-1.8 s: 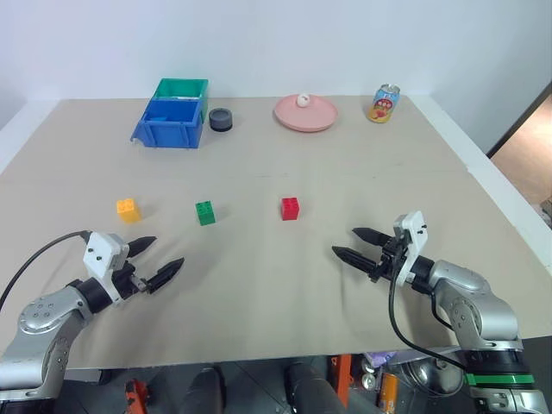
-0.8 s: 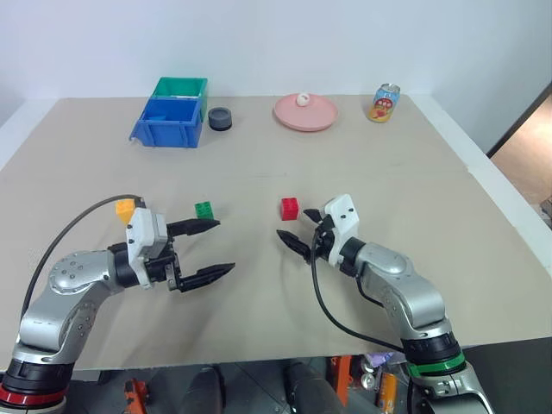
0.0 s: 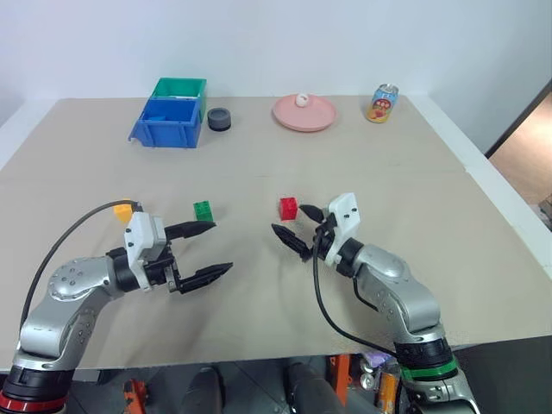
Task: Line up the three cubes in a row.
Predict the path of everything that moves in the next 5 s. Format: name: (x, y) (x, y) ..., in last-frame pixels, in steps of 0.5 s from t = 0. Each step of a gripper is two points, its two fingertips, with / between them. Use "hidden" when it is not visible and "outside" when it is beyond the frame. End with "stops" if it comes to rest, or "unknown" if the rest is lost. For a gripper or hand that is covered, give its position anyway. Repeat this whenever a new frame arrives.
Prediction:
red toy brick cube: (289, 209) (289, 209) (289, 209) (289, 209) (294, 207) (303, 216) (307, 247) (310, 259) (316, 264) stops
left gripper: (216, 224)/(233, 263) (217, 221)/(234, 259) (218, 219)/(236, 257) (218, 218)/(237, 256) (210, 221)/(229, 258) (201, 228)/(218, 264) (201, 237)/(214, 275) (200, 236)/(213, 275) (200, 234)/(212, 273) (200, 232)/(212, 270) (192, 229)/(210, 256)
right gripper: (298, 206)/(271, 224) (303, 204)/(273, 220) (303, 206)/(273, 220) (300, 206)/(274, 215) (302, 204)/(280, 211) (309, 213)/(291, 225) (309, 237)/(298, 259) (310, 248)/(302, 271) (306, 250)/(306, 282) (313, 248)/(317, 285) (324, 199)/(319, 232)

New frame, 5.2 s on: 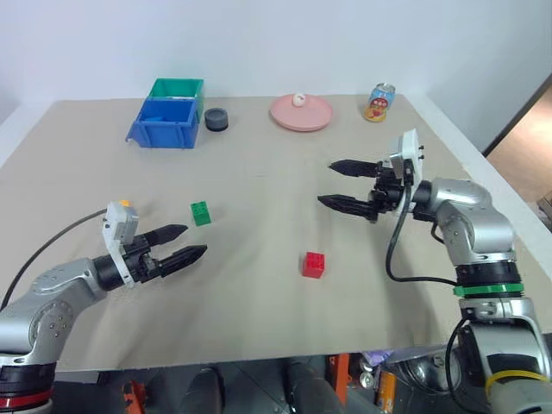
green toy brick cube: (204, 213) (204, 213) (204, 213) (204, 213) (203, 212) (202, 208) (200, 204) (225, 229) (255, 250) (269, 251) (270, 254)
left gripper: (188, 227)/(208, 247) (178, 227)/(206, 240) (173, 222)/(206, 230) (181, 211)/(212, 221) (192, 205)/(219, 219) (192, 203)/(216, 216) (193, 201)/(214, 212) (221, 224)/(237, 240) (252, 243)/(263, 263) (266, 244)/(277, 264) (268, 248)/(279, 268)
right gripper: (329, 166)/(317, 198) (315, 181)/(301, 212) (308, 189)/(293, 219) (308, 188)/(293, 218) (310, 188)/(294, 219) (309, 187)/(294, 219) (309, 186)/(293, 218) (328, 203)/(321, 241) (351, 226)/(350, 269) (347, 226)/(345, 270) (344, 225)/(342, 269)

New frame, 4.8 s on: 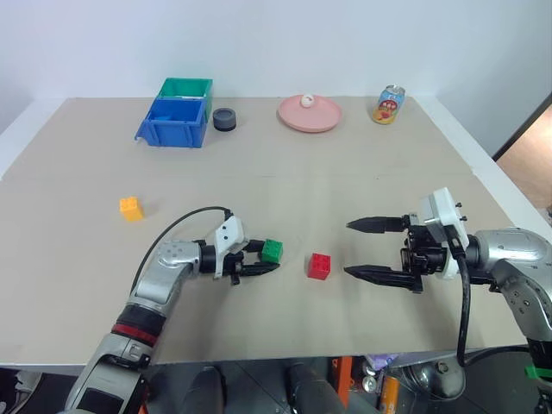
yellow toy brick cube: (129, 210) (129, 210) (129, 210) (129, 210) (129, 210) (129, 210) (132, 208) (135, 207) (135, 207) (137, 203) (184, 201)
left gripper: (270, 246)/(280, 265) (266, 252)/(277, 272) (263, 252)/(275, 271) (263, 247)/(277, 275) (255, 237)/(272, 267) (204, 212)/(229, 228) (145, 220)/(182, 223) (120, 222)/(160, 220) (121, 212)/(153, 211) (126, 207)/(149, 207) (175, 203)/(193, 211)
right gripper: (346, 225)/(343, 269) (342, 226)/(340, 269) (340, 224)/(338, 268) (340, 223)/(337, 265) (338, 223)/(335, 264) (328, 220)/(326, 262) (313, 221)/(313, 265) (307, 223)/(307, 267) (308, 223)/(306, 267) (308, 223)/(306, 267) (321, 205)/(321, 250)

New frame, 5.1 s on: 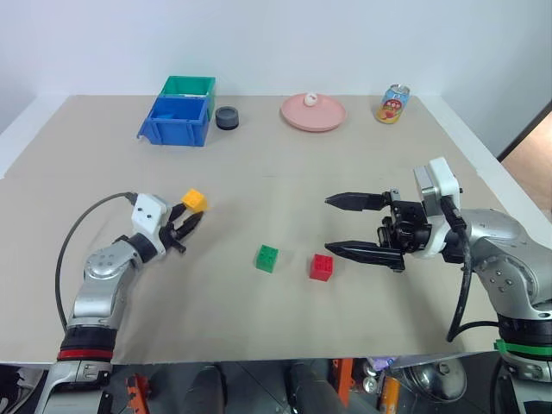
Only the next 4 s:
yellow toy brick cube: (195, 201) (219, 238) (220, 251) (215, 254) (211, 254) stops
left gripper: (187, 203)/(204, 212) (214, 236)/(223, 251) (216, 247)/(222, 265) (210, 249)/(215, 267) (207, 250)/(212, 268) (206, 250)/(211, 269) (207, 245)/(210, 273) (209, 226)/(214, 260) (198, 179)/(213, 206)
right gripper: (324, 201)/(324, 246) (323, 210)/(323, 256) (323, 212)/(322, 257) (322, 214)/(320, 259) (322, 213)/(320, 259) (320, 213)/(319, 259) stops

